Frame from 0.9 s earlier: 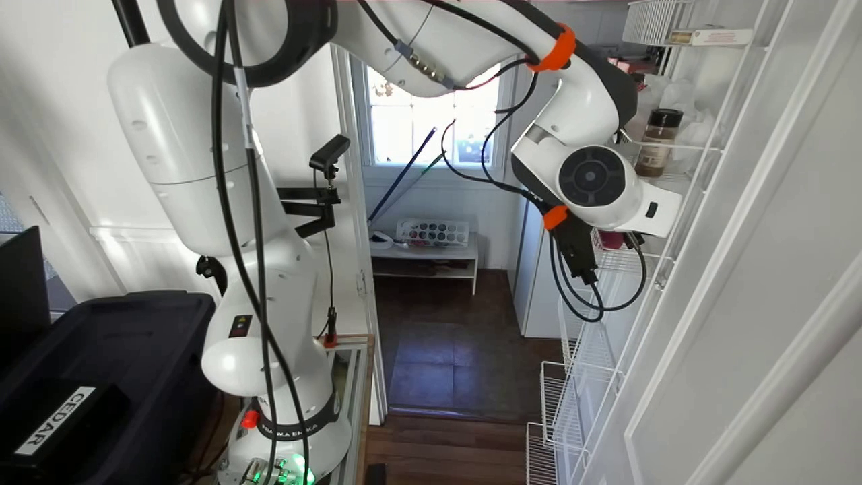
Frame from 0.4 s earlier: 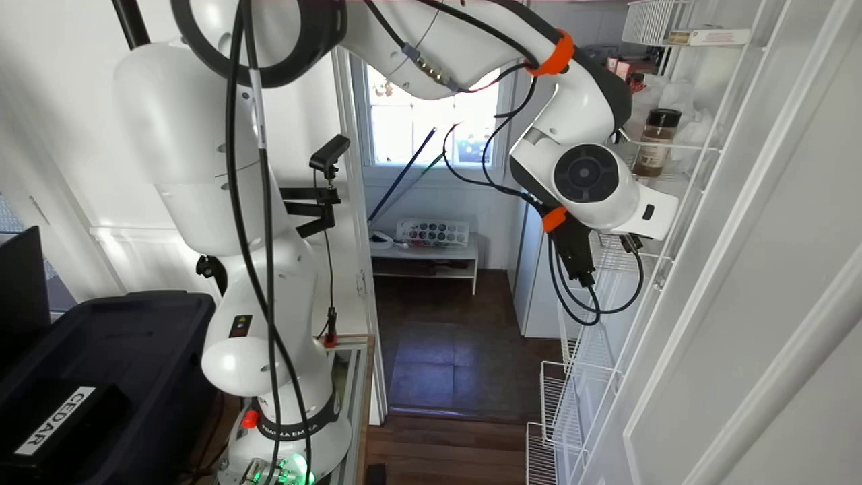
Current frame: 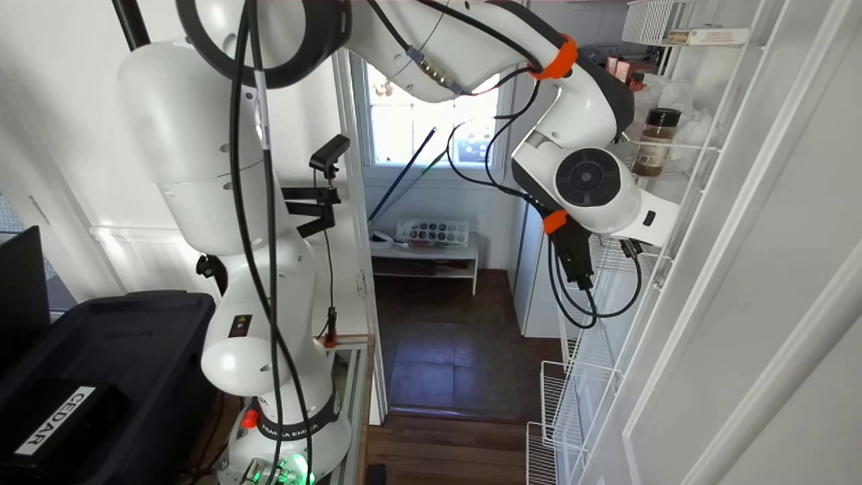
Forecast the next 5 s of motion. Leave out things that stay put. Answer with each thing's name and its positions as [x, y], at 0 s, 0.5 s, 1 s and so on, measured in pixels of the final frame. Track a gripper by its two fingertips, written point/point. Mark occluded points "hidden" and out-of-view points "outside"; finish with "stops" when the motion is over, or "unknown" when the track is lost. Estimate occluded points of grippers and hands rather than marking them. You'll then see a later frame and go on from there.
gripper: [624, 234]/[623, 232] [630, 230]/[629, 228] [622, 224]/[621, 222] [602, 228]/[601, 226] [584, 249]/[583, 247] [576, 302]/[574, 300] [564, 333]/[563, 331] [576, 342]/[575, 340] [585, 343]/[584, 341] [587, 343]/[586, 341] [595, 347]/[594, 345]

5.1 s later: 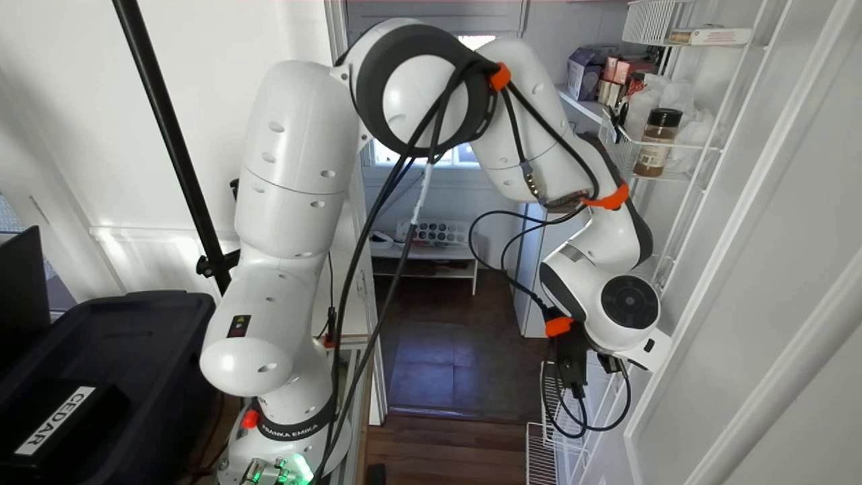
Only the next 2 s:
gripper: [596, 348]/[595, 346] [597, 356]/[596, 354] [603, 365]/[597, 348] [610, 375]/[595, 338] [602, 385]/[586, 344]

